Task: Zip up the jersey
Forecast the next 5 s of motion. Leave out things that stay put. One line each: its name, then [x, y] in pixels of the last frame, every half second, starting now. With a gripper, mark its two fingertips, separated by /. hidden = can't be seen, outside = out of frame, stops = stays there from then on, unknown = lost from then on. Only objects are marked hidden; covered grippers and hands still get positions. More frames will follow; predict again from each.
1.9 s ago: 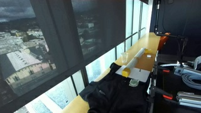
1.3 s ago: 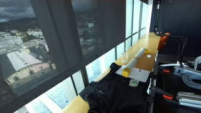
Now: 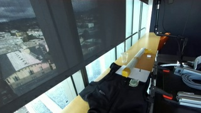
gripper: [172, 1]/[170, 3] [172, 1]/[170, 3] [172, 1]/[170, 3] [172, 1]/[170, 3] [171, 1]/[170, 4] [155, 13]/[153, 17] [141, 32]/[138, 36] [135, 43]/[132, 47] [134, 55]/[132, 60] [135, 65]/[133, 70] [130, 67]/[128, 72]

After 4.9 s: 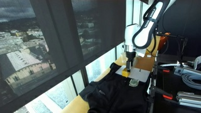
small black zipper pull: [124, 81] [124, 81] [124, 81] [124, 81] [124, 81] [124, 81] [124, 81] [123, 81] [123, 83] [121, 86] [119, 88]
gripper: [131, 66]/[129, 72] [128, 70]/[126, 75] [125, 75]/[124, 82] [126, 76]/[124, 82] [126, 76]/[125, 82] [126, 77]/[125, 83] [125, 80]/[124, 83] [125, 82]/[125, 82] [124, 83]/[124, 84] [123, 87]/[123, 87] [122, 86]/[122, 87]

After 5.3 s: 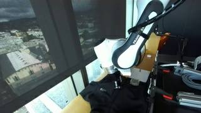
small black zipper pull: [118, 89] [116, 98] [114, 106] [112, 110] hidden hidden hidden hidden hidden hidden hidden
gripper: [121, 88]/[121, 89] [121, 96]/[121, 97] [118, 103]/[118, 104] [115, 111]/[116, 112] outside outside outside outside [111, 87]/[114, 99] [126, 70]/[127, 80] [135, 57]/[135, 64]

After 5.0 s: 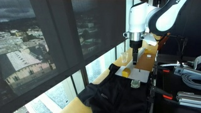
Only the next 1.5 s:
gripper: [135, 57]/[135, 64] [130, 51]/[129, 57] [126, 49]/[123, 54] [126, 50]/[124, 55]

